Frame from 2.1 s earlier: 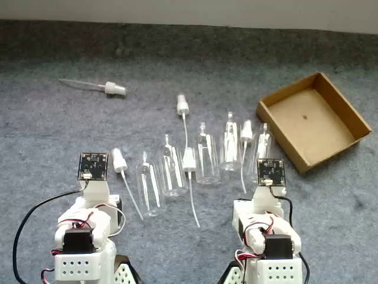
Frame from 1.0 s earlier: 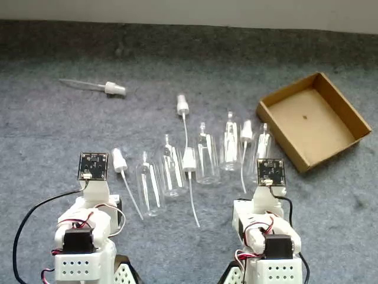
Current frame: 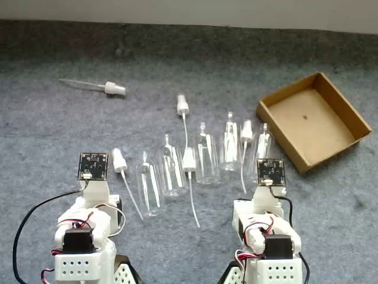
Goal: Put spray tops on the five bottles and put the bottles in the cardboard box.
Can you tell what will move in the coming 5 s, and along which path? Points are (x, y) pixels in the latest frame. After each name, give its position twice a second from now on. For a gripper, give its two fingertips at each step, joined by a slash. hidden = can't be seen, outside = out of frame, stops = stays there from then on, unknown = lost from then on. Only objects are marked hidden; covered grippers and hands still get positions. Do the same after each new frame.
right gripper: (248, 201)/(255, 201) (244, 195)/(251, 195) (245, 193)/(252, 194) (252, 186)/(259, 187) (275, 185)/(283, 186) (280, 183)/(289, 184) (271, 157)/(283, 157) (253, 147)/(270, 146) (236, 137)/(256, 135) (218, 127)/(242, 124) (216, 129)/(242, 126)

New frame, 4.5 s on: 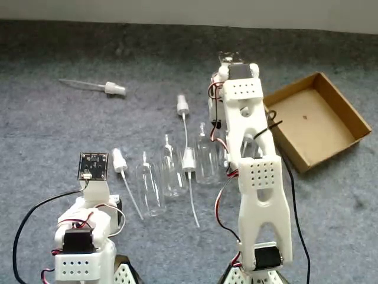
clear plastic bottle: (230, 143) (230, 144) (229, 144) (229, 144) (230, 144) (230, 144) (230, 144) (229, 144) (235, 143) (248, 141) (259, 148)
right gripper: (218, 127)/(242, 124) (216, 129)/(242, 126) (214, 132)/(241, 127) (214, 134)/(241, 129) (215, 136)/(242, 131) (216, 138)/(242, 132) (216, 138)/(241, 133) (216, 138)/(238, 134) (224, 131)/(246, 127) (238, 119)/(261, 115) (244, 132)/(273, 127)

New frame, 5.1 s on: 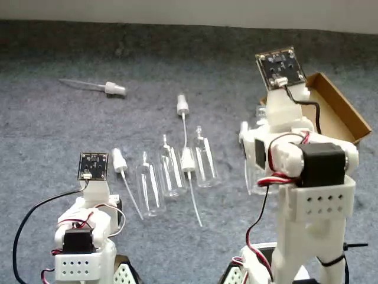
clear plastic bottle: (261, 150) (260, 153) (259, 155) (258, 157) (250, 160) (249, 161) stops
left gripper: (99, 199)/(106, 199) (99, 199)/(106, 199) (99, 199)/(106, 199) (99, 199)/(106, 199) (99, 199)/(106, 199) (99, 196)/(106, 196) (97, 191)/(103, 191) (94, 186)/(101, 187) (91, 182)/(99, 183) (96, 173)/(114, 170) (100, 168)/(122, 163)
right gripper: (245, 136)/(275, 130) (244, 141)/(274, 135) (242, 146)/(274, 140) (241, 151)/(273, 145) (235, 153)/(264, 148) (234, 155)/(263, 150) stops

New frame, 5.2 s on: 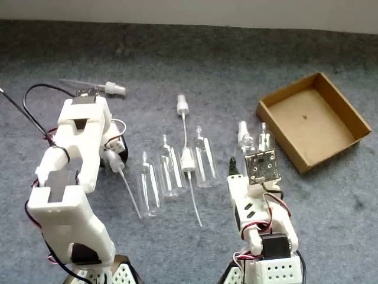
clear plastic bottle: (247, 163) (247, 163) (247, 163) (248, 157) (244, 150) (223, 153) (203, 158) stops
white spray top with tube: (122, 175) (122, 175) (121, 177) (118, 164) (123, 154) (140, 132) (164, 98) (185, 88) (193, 95) (191, 101) (198, 128)
left gripper: (102, 166)/(123, 162) (107, 165)/(124, 162) (110, 166)/(124, 164) (109, 153)/(124, 153) (114, 135)/(131, 136) (128, 109)/(150, 111) (146, 77)/(176, 79) (167, 69)/(198, 72) (177, 75)/(206, 80) (177, 82)/(203, 86) (185, 107)/(209, 113)
right gripper: (233, 157)/(262, 151) (233, 157)/(262, 151) (233, 157)/(262, 151) (233, 149)/(262, 143) (228, 142)/(259, 133) (207, 148)/(237, 135) (188, 158)/(215, 141) stops

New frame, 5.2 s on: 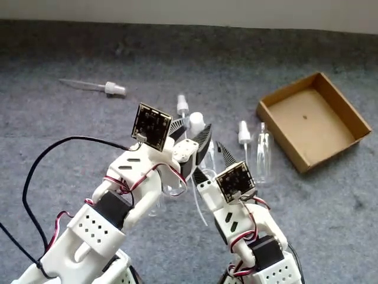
clear plastic bottle: (204, 157) (204, 157) (204, 157) (205, 159) (205, 160) (222, 154) (239, 147) (228, 146) (209, 147) (199, 147) (199, 141)
white spray top with tube: (201, 138) (203, 135) (203, 141) (203, 142) (203, 143) (223, 133) (242, 124) (230, 121) (211, 121) (205, 128) (210, 133)
clear plastic bottle: (206, 160) (206, 160) (206, 160) (207, 160) (207, 161) (211, 160) (215, 159) (216, 162) (215, 165) stops
left gripper: (189, 118)/(211, 124) (193, 115)/(214, 122) (193, 124)/(214, 128) (192, 132)/(217, 139) (191, 140)/(220, 149) (180, 154)/(204, 161) (169, 168)/(187, 173) (185, 173)/(200, 185) (206, 174)/(216, 191) (202, 164)/(207, 179) (191, 155)/(198, 166)
right gripper: (190, 157)/(217, 141) (190, 157)/(216, 141) (190, 157)/(216, 142) (190, 159)/(216, 144) (191, 160)/(217, 146) (208, 149)/(236, 139) (224, 139)/(255, 132) (212, 136)/(244, 128) (193, 138)/(224, 125) (187, 142)/(219, 130) (190, 142)/(225, 134)

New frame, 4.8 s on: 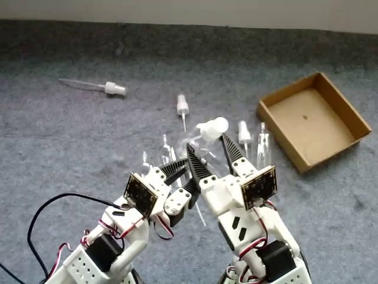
clear plastic bottle: (198, 144) (201, 135) (272, 125) (297, 115) hidden hidden hidden hidden hidden hidden hidden
white spray top with tube: (207, 132) (215, 135) (282, 124) (305, 106) hidden hidden hidden hidden hidden hidden hidden
left gripper: (191, 158)/(199, 172) (190, 150)/(196, 157) (188, 155)/(196, 160) (176, 148)/(184, 152) (170, 145)/(179, 149) stops
right gripper: (188, 143)/(222, 133) (193, 141)/(229, 136) (260, 125)/(296, 128) (284, 110)/(318, 112) (300, 100)/(330, 103) (311, 93)/(337, 98) (309, 93)/(334, 99) (308, 93)/(334, 99) (308, 92)/(338, 98) (310, 90)/(341, 97) (313, 88)/(343, 95)

